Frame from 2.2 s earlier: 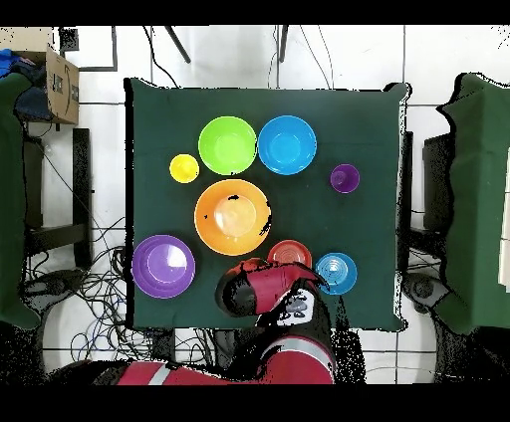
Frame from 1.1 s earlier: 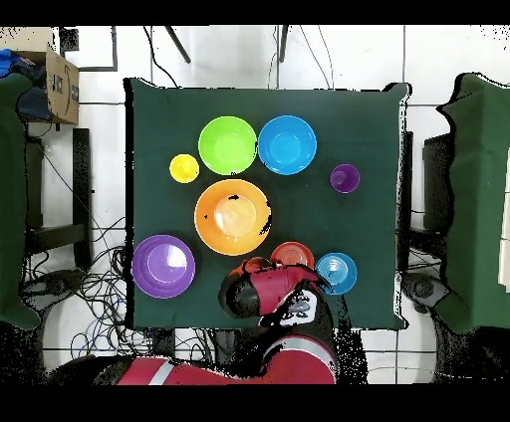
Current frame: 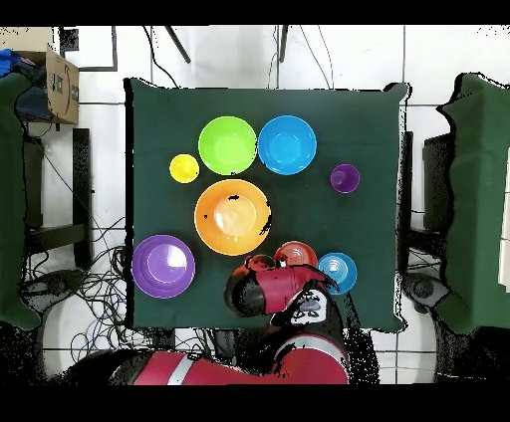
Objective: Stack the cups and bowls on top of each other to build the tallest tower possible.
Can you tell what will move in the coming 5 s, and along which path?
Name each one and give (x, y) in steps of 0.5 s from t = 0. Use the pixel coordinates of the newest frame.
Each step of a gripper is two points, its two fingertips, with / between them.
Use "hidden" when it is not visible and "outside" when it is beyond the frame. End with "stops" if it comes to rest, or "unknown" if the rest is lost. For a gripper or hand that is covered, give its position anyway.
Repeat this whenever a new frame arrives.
gripper: (266, 256)/(280, 256) (263, 253)/(278, 253) (264, 245)/(279, 246) (269, 243)/(284, 244) (271, 242)/(287, 243) (270, 241)/(286, 242) (269, 242)/(284, 243) (266, 244)/(282, 245) (264, 244)/(279, 244) (262, 248)/(277, 248) (262, 252)/(276, 252)

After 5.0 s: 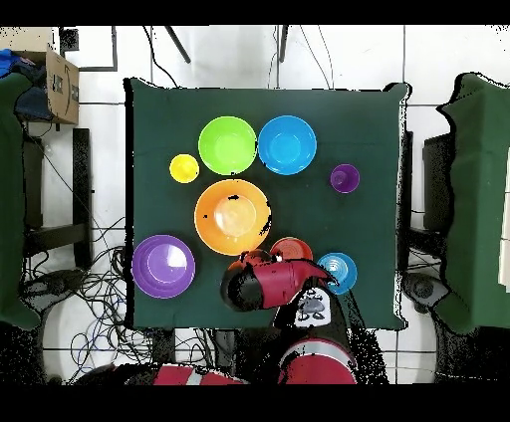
small red bowl: (291, 260) (289, 259) (285, 261) (282, 263) (282, 259) (284, 252) (282, 250) (279, 256) (280, 260) (279, 264) (279, 265)
gripper: (261, 251)/(276, 252) (260, 252)/(275, 252) (259, 249)/(274, 249) (260, 247)/(275, 248) (266, 241)/(281, 242) (269, 235)/(284, 236) (267, 232)/(283, 233) (265, 233)/(281, 234) (264, 239)/(279, 240) stops

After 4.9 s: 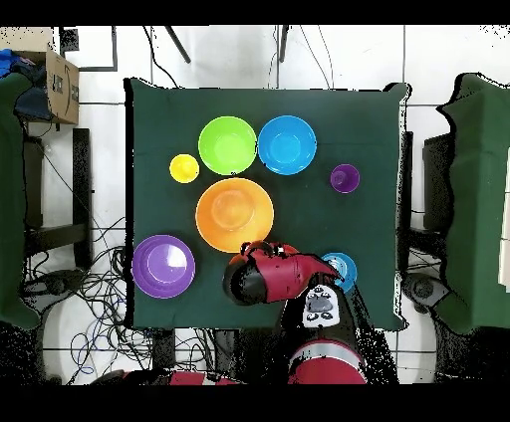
gripper: (262, 241)/(277, 242) (261, 235)/(276, 236) (260, 232)/(276, 233) (265, 236)/(281, 237) (270, 238)/(286, 239) (270, 244)/(285, 245) (267, 254)/(282, 255) (266, 260)/(281, 261) (263, 261)/(278, 262) stops

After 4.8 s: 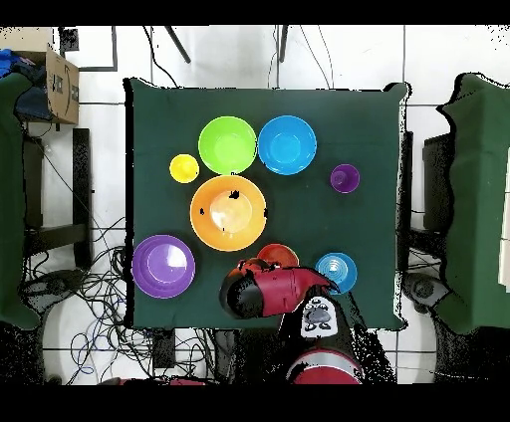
gripper: (259, 261)/(273, 262) (260, 260)/(274, 261) (262, 254)/(277, 255) (269, 250)/(284, 251) (270, 252)/(286, 253) (268, 257)/(283, 258) (268, 258)/(283, 259) (268, 264)/(283, 266) stops

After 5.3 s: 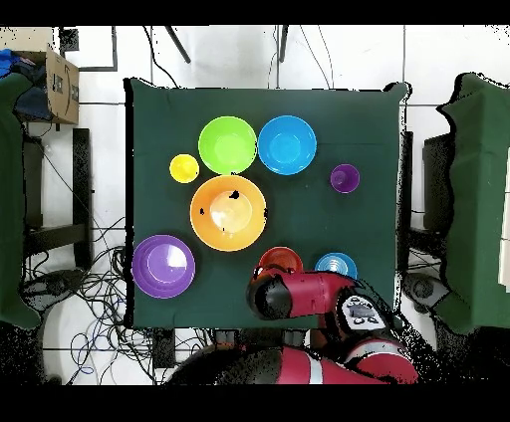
gripper: (269, 268)/(283, 269) (271, 265)/(285, 266) (269, 256)/(284, 257) (271, 246)/(286, 246) (277, 243)/(293, 245) (289, 239)/(305, 241) (297, 241)/(313, 244) (296, 250)/(312, 251) (301, 249)/(317, 250) (305, 247)/(321, 248) (308, 248)/(323, 249)

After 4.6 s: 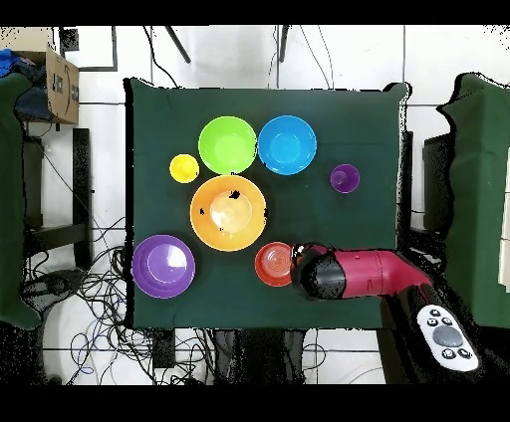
gripper: (305, 247)/(321, 248) (308, 249)/(323, 250) (310, 256)/(325, 257) (308, 259)/(323, 258) (306, 260)/(320, 260) (310, 266)/(324, 266) (315, 269)/(329, 268) (314, 271)/(329, 270) (311, 271)/(326, 270) (319, 271)/(319, 271) (322, 273)/(322, 273)

